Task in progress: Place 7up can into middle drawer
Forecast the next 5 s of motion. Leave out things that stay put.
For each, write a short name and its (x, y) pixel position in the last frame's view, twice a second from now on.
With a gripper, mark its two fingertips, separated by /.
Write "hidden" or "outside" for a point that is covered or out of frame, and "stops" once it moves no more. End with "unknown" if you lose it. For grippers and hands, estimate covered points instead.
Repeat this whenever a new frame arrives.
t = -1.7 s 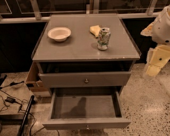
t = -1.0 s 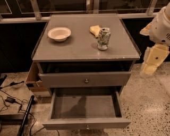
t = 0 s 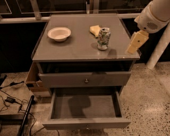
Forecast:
robot gripper with yellow fingers: (128, 53)/(135, 20) (119, 46)/(130, 20) (116, 44)/(127, 21) (114, 44)/(125, 23) (110, 44)/(121, 23) (106, 44)/(116, 23) (102, 45)/(111, 25) (99, 45)/(107, 28) (99, 44)/(106, 30) (100, 44)/(107, 31) (101, 44)/(107, 32)

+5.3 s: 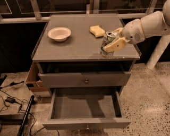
green and silver 7up can: (109, 44) (108, 47) (106, 55) (103, 69) (99, 83) (99, 85) (98, 91) (95, 100) (95, 103) (94, 104) (93, 104)
robot gripper with yellow fingers: (104, 49)/(110, 35) (103, 52)/(109, 37) (101, 59)/(107, 44) (98, 75)/(102, 60) (95, 91)/(97, 76) (94, 93)/(97, 78) (93, 99)/(96, 85) (91, 107)/(94, 94) (91, 110)/(94, 98) (90, 111)/(93, 99) (90, 111)/(92, 99)

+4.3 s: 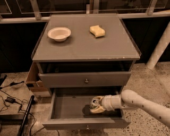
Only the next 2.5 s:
green and silver 7up can: (95, 104) (93, 104) (92, 105) (91, 105) stops
robot gripper with yellow fingers: (91, 111)/(93, 99) (90, 111)/(92, 99) (89, 111)/(91, 100) stops

